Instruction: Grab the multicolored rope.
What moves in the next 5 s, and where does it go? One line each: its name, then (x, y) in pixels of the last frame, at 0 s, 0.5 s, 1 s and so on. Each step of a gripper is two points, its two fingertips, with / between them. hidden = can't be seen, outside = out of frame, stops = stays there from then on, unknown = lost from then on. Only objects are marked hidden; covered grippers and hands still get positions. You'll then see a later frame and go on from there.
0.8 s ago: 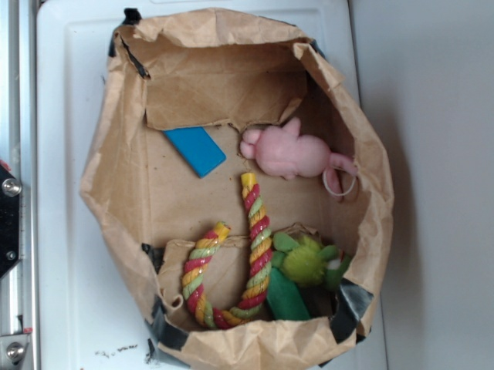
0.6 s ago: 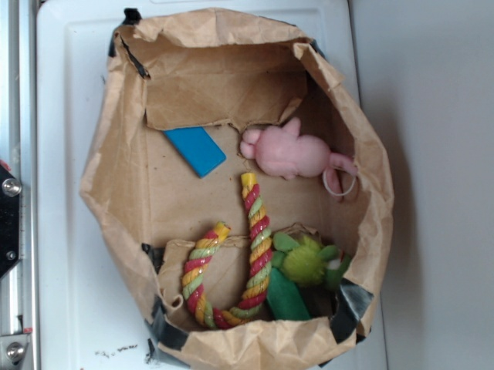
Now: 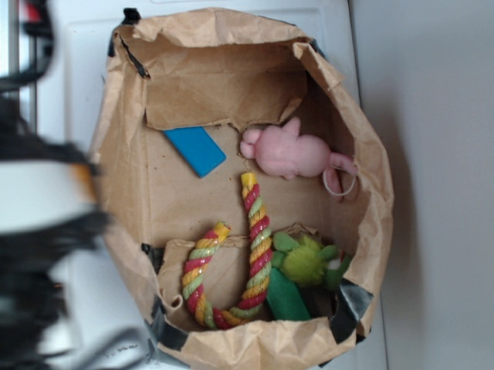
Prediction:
robot gripper: outside (171, 220)/(251, 204) (183, 182)/(261, 163) (191, 161)/(268, 141) (193, 170)/(266, 150) (195, 182)/(263, 162) (189, 216)/(249, 197) (197, 243)/(257, 222) (225, 270)/(278, 258) (234, 268)/(276, 265) (240, 264)/(273, 268)

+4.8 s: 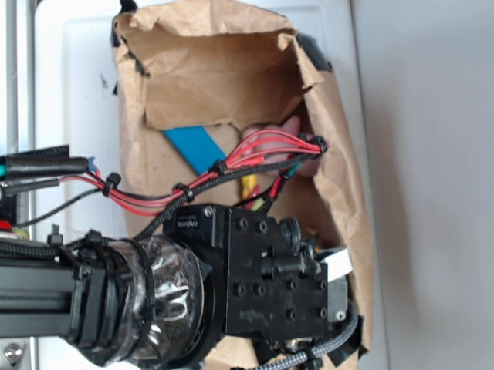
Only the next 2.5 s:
multicolored twisted rope: (231, 264) (229, 263) (228, 262) (227, 245) (233, 197) (208, 174)
robot gripper: (239, 267)/(275, 270) (241, 260)/(271, 265) (243, 253)/(266, 260) (251, 232)/(272, 244) (261, 174)/(283, 190) (238, 152)/(259, 171)

